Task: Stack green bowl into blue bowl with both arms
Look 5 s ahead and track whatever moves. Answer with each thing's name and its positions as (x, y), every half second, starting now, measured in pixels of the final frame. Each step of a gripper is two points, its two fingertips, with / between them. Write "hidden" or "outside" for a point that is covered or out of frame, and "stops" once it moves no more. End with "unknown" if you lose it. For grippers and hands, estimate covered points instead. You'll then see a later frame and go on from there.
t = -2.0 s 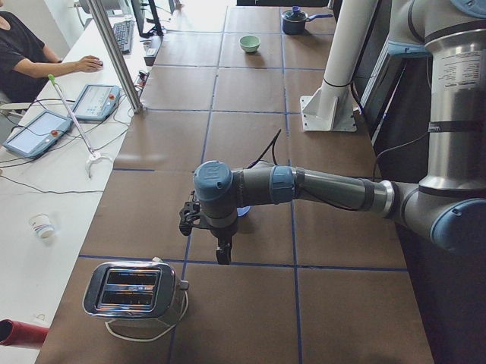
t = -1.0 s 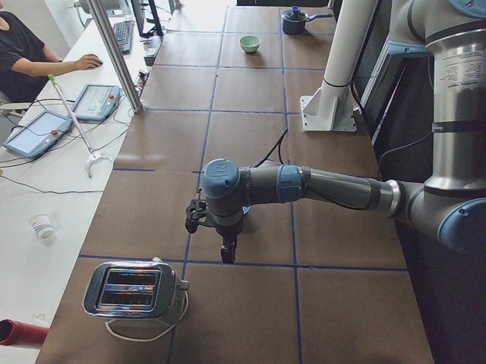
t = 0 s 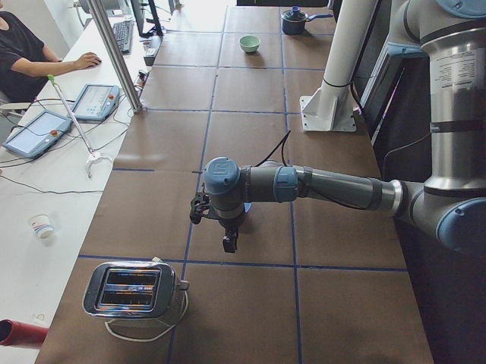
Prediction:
blue bowl: (236, 206) (236, 206) hidden hidden hidden hidden hidden (241, 107) stops
robot's left gripper: (235, 247)/(240, 221) (232, 236)/(236, 213) (232, 229)/(233, 208) (234, 225)/(235, 209) (226, 203)/(227, 202) (230, 146)/(230, 145) (243, 118)/(243, 118) (244, 116)/(244, 115) (244, 114)/(244, 113) (238, 114)/(236, 101) (230, 126)/(228, 110)
robot's right gripper: (259, 2)/outside (260, 2)/outside (260, 3)/outside (260, 3)/outside (260, 3)/outside (258, 3)/outside (257, 3)/outside (257, 3)/outside (257, 3)/outside (256, 7)/(253, 2) (252, 20)/(251, 14)

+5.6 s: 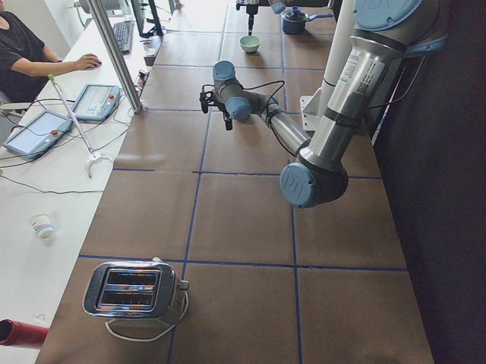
green bowl: (249, 44) (249, 45) (245, 52) (241, 59) hidden hidden hidden (241, 103) hidden hidden hidden
robot's left gripper: (229, 130)/(227, 113) (229, 129)/(227, 112) (229, 127)/(227, 110) (231, 119)/(229, 102) (239, 123)/(237, 105) (240, 124)/(238, 105) (240, 124)/(238, 106) (240, 125)/(238, 107) (239, 125)/(237, 107) (238, 131)/(237, 113) (235, 173)/(240, 153)
robot's right gripper: (252, 34)/(253, 29) (253, 40)/(254, 35) (253, 42)/(253, 41) (244, 55)/(244, 54) (244, 80)/(244, 80) (244, 93)/(244, 93) (243, 96)/(244, 96) (243, 96)/(244, 96) (242, 95)/(244, 94) (238, 71)/(243, 68) (236, 37)/(238, 32)

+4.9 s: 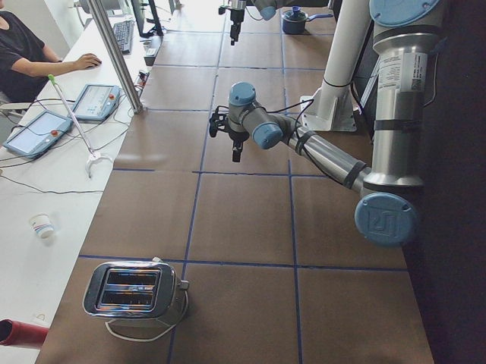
robot's left gripper: (236, 162)/(239, 143) (226, 214)/(235, 192) (218, 248)/(227, 221) (223, 263)/(230, 234) (228, 265)/(232, 237) (230, 261)/(234, 232) (229, 260)/(233, 232) (225, 258)/(231, 230) (225, 267)/(230, 239) (226, 269)/(232, 241) (230, 271)/(235, 243)
robot's right gripper: (235, 44)/(238, 40) (244, 14)/(243, 8) outside (255, 0)/outside stops

